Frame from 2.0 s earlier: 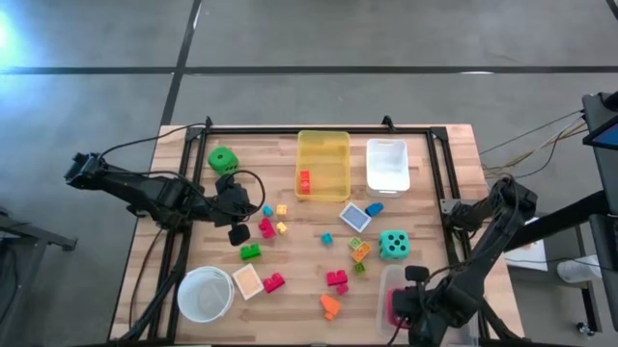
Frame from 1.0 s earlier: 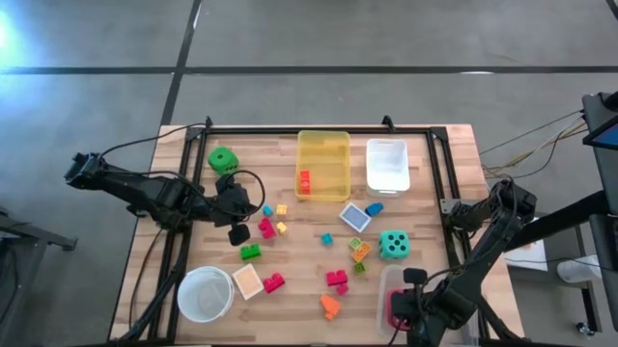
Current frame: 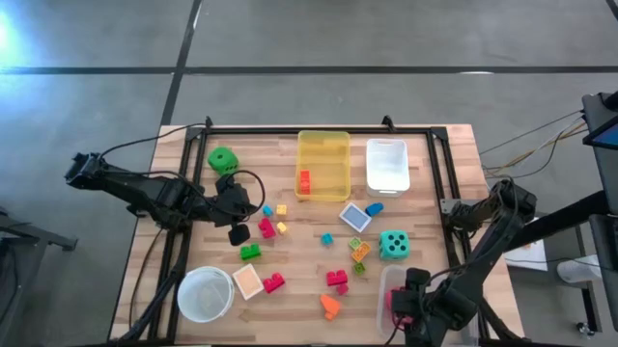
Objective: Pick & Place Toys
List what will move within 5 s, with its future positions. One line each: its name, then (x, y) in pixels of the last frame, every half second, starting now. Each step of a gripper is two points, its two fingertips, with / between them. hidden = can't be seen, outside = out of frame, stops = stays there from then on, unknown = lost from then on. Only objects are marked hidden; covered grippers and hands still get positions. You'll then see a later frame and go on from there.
robot's right gripper: (402, 323)/(403, 297) (401, 316)/(403, 290) (403, 313)/(407, 286) (397, 294)/(403, 266) (375, 269)/(376, 242) (353, 271)/(349, 246) (349, 277)/(344, 254) (345, 277)/(342, 254) (339, 281)/(334, 258) (338, 284)/(333, 263) (340, 288)/(334, 267)

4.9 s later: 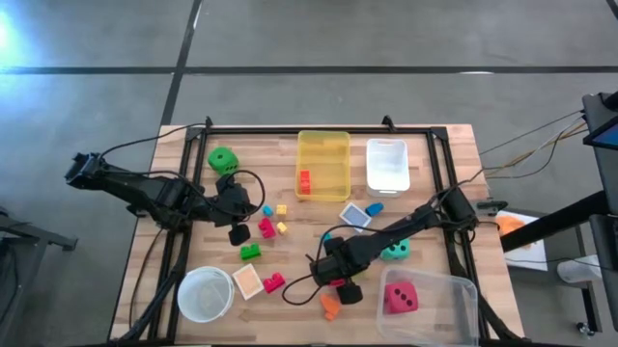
long pink brick: (337, 278) (337, 278) (337, 279) (337, 279) (337, 262) (337, 230) (337, 198) (331, 176) (326, 175) (331, 182) (332, 185)
robot's right gripper: (340, 288)/(334, 266) (340, 283)/(336, 272) (339, 278)/(339, 277) (339, 277)/(339, 276) (340, 258)/(340, 257) (342, 228)/(342, 227) (342, 193)/(342, 193) (338, 174)/(338, 174) (326, 179)/(327, 178) (337, 185)/(337, 185) (338, 187)/(338, 186)

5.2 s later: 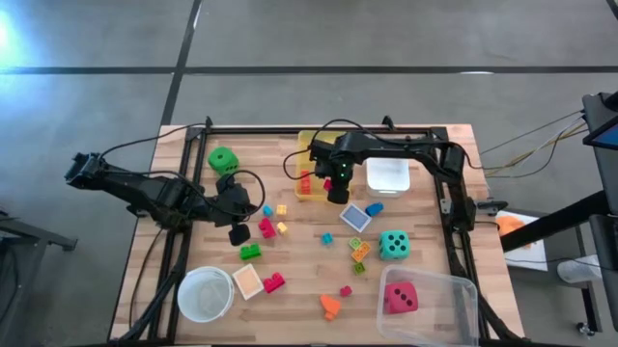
robot's right gripper: (337, 187)/(338, 186) (338, 191)/(338, 190) (338, 191)/(338, 191) (337, 192)/(338, 191) (337, 196)/(339, 187) (337, 192)/(338, 181) (335, 183)/(338, 171) (344, 182)/(349, 170) (354, 205)/(357, 193) (355, 212)/(360, 200) (350, 218)/(359, 199)

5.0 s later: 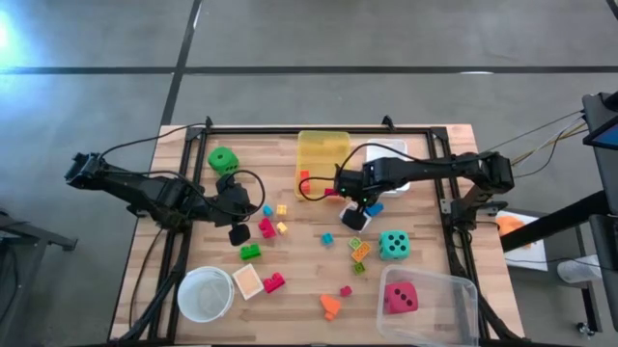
robot's right gripper: (350, 218)/(359, 199) (346, 221)/(356, 201) (350, 222)/(362, 203) (348, 225)/(360, 207) (348, 228)/(359, 209) (348, 230)/(359, 212) (352, 224)/(356, 217) (353, 224)/(355, 221) (354, 225)/(356, 222) (355, 213)/(357, 210) (365, 196)/(367, 193)

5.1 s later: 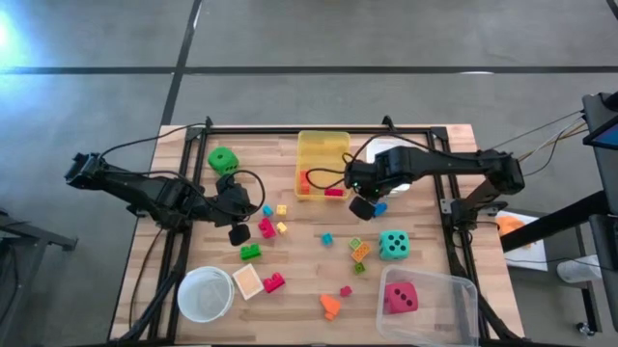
robot's right gripper: (366, 193)/(367, 190) (381, 175)/(383, 173) (392, 159)/(395, 157) (391, 168)/(393, 167) (390, 171)/(393, 169) (384, 182)/(387, 180) (384, 185)/(387, 183) (383, 186)/(386, 184) (379, 189)/(389, 182) (378, 191)/(392, 181) (382, 185)/(396, 174)

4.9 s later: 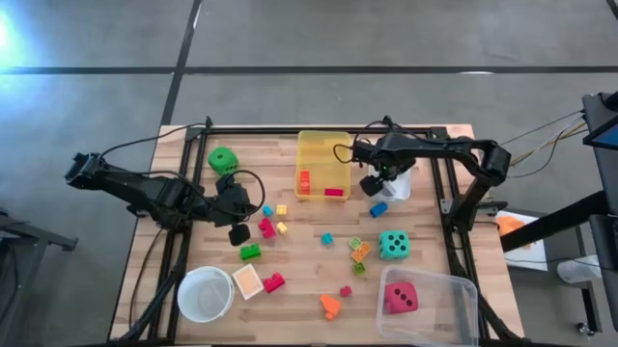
robot's right gripper: (380, 187)/(395, 176) (377, 183)/(391, 171) (378, 187)/(383, 182) (379, 188)/(379, 187) (385, 190)/(385, 190) (386, 188)/(386, 188) (389, 187)/(389, 187) (389, 187)/(390, 187) (384, 200)/(385, 199) (380, 193)/(381, 192) (370, 217)/(370, 217)

